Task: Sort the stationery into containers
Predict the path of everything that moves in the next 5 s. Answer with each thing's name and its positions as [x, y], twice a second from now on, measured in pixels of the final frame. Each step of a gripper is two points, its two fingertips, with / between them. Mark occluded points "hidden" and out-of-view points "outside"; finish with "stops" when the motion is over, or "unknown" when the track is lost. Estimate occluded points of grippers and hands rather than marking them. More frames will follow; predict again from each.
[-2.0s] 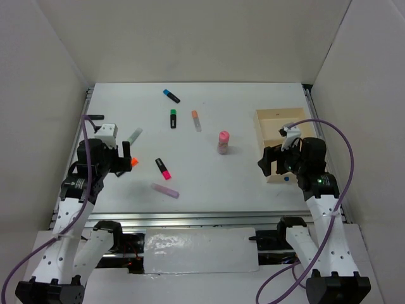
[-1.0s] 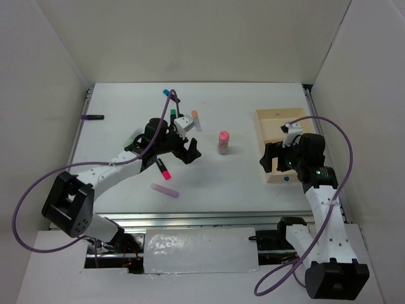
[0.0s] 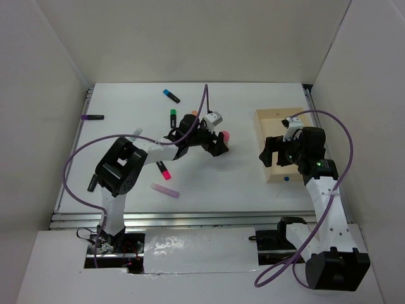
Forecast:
pink-capped clear tube: [223, 143] [223, 143] [224, 144] [211, 137] [211, 172] [222, 166] [228, 162] [229, 162] [237, 153] [271, 145] [315, 152]
robot's left gripper: [218, 139]/[228, 149] [222, 137]/[230, 144] [223, 138]/[229, 144] [213, 132]/[218, 143] [214, 171]/[213, 182] [226, 169]/[224, 175] [232, 164]/[230, 170] [233, 165]/[232, 171] [231, 160]/[230, 170] [203, 142]/[210, 162] [165, 115]/[181, 133]
robot's right gripper: [261, 156]/[279, 152] [260, 156]/[279, 153] [261, 154]/[280, 151] [261, 154]/[280, 150] [252, 160]/[265, 159] [238, 155]/[247, 160] [225, 153]/[233, 158] [224, 151]/[229, 155] [229, 144]/[233, 147] [266, 135]/[275, 136] [312, 144]/[325, 142]

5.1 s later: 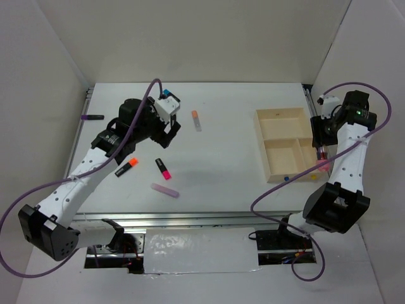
pink-capped clear tube: [321, 153] [319, 149] [313, 150] [311, 153] [310, 156] [310, 159] [309, 160] [309, 160] hidden hidden hidden
pastel purple highlighter: [165, 191] [165, 191] [165, 191] [165, 191] [165, 191] [165, 191] [165, 191] [165, 191] [165, 191] [165, 190] [170, 179]
robot's left gripper: [161, 117]/[177, 134] [156, 129]/[173, 144] [153, 129]/[170, 143] [149, 128]/[168, 141] [147, 128]/[166, 140] [142, 127]/[162, 137] [131, 131]/[152, 138] [148, 169]/[156, 185] [157, 179]/[157, 195] [162, 184]/[161, 194] [166, 176]/[165, 182]
robot's right gripper: [314, 146]/[327, 143] [312, 143]/[325, 141] [306, 142]/[318, 139] [304, 147]/[315, 145] [303, 149]/[315, 146] [302, 143]/[319, 141] [285, 134]/[302, 129] [270, 154]/[284, 148] [266, 160]/[280, 154] [264, 161]/[278, 155] [243, 170]/[252, 164]

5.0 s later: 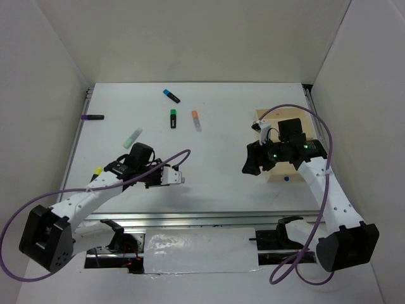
pastel purple highlighter: [170, 179] [186, 167] [197, 167] [213, 162] [268, 143] [280, 154] [278, 163] stops
pastel green highlighter: [133, 138] [133, 138] [133, 138] [133, 138] hidden [133, 138] [133, 138] [138, 137] [147, 135] [198, 126] [215, 137]
robot's left gripper: [166, 176]/[165, 182] [182, 163]/[182, 170] [192, 162]/[191, 169] [193, 153]/[192, 175] [152, 125]/[168, 140] [116, 130]/[136, 133] [110, 143]/[125, 146] [125, 138]/[134, 142] [148, 138]/[152, 140] [200, 131]/[201, 133] [215, 142]/[216, 144]
robot's right gripper: [242, 170]/[252, 164] [217, 171]/[223, 168] [204, 172]/[210, 170] [206, 170]/[207, 169] [274, 148]/[278, 148] [283, 161]/[287, 160] [278, 158]/[288, 157] [267, 155]/[277, 154] [250, 146]/[258, 145] [224, 137]/[230, 134] [215, 131]/[218, 130]

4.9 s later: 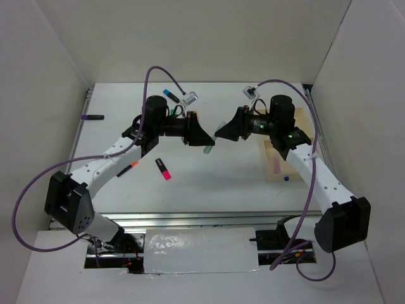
pastel green highlighter: [215, 137] [216, 136] [276, 137] [286, 157] [295, 163] stops
orange-capped translucent highlighter: [196, 121] [196, 121] [196, 121] [196, 121] hidden hidden hidden [206, 118] [216, 124] [222, 128] [255, 131]
robot's left gripper: [213, 141]/[215, 143] [212, 140]/[217, 144] [178, 124]/[193, 134] [172, 122]/[190, 131] [186, 118]/[202, 122] [188, 124]/[203, 126] [194, 127]/[200, 128] [191, 142]/[194, 142] [210, 135]/[213, 135] [215, 139]/[217, 139] [185, 133]/[200, 138]
robot's right gripper: [215, 132]/[220, 130] [216, 129]/[218, 129] [276, 132]/[281, 131] [284, 151]/[290, 150] [282, 150]/[294, 148] [278, 146]/[290, 146] [273, 140]/[284, 140] [253, 130]/[263, 133] [225, 128]/[234, 130] [218, 123]/[222, 126] [248, 123]/[251, 123]

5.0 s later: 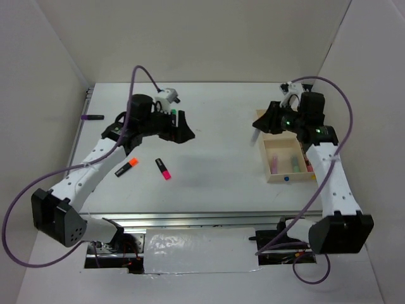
orange-capped translucent highlighter: [258, 132] [285, 151] [284, 161] stops
pink-capped black highlighter: [163, 168] [163, 168] [163, 168] [163, 168] [174, 158] [188, 145] [205, 146] [210, 146] [261, 119] [284, 112] [282, 121]
robot's left gripper: [180, 130]/[195, 136] [153, 139]/[169, 149] [141, 156]/[158, 159] [152, 171]/[168, 173] [165, 169]/[168, 169] [187, 147]/[191, 148] [205, 147]/[209, 149] [208, 148]/[213, 150] [177, 134]/[196, 140] [151, 132]/[170, 135] [160, 127]/[175, 129]
robot's right gripper: [253, 123]/[256, 123] [281, 148]/[286, 147] [278, 156]/[291, 153] [276, 145]/[290, 142] [263, 146]/[275, 142] [226, 144]/[234, 142] [209, 140]/[216, 140] [209, 137]/[210, 137] [267, 107]/[269, 107] [283, 112]/[285, 113] [278, 110]/[291, 114]

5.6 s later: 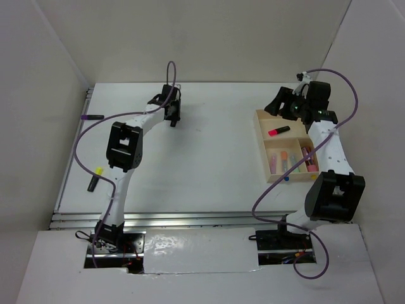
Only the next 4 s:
green-capped black highlighter: [174, 117] [192, 120] [216, 126] [233, 126] [251, 126] [266, 133] [274, 137] stops
robot's left gripper: [172, 119]/[177, 119] [181, 126]/[186, 127] [214, 127]/[219, 130] [216, 130]/[224, 134] [183, 110]/[201, 113] [174, 99]/[192, 99] [167, 97]/[183, 95] [168, 93]/[181, 92] [164, 94]/[177, 95]
robot's right gripper: [265, 109]/[277, 111] [235, 120]/[246, 124] [219, 124]/[229, 128] [222, 122]/[224, 123] [278, 108]/[280, 109] [284, 115]/[294, 122] [281, 113]/[292, 121] [279, 110]/[289, 117] [278, 110]/[287, 118]

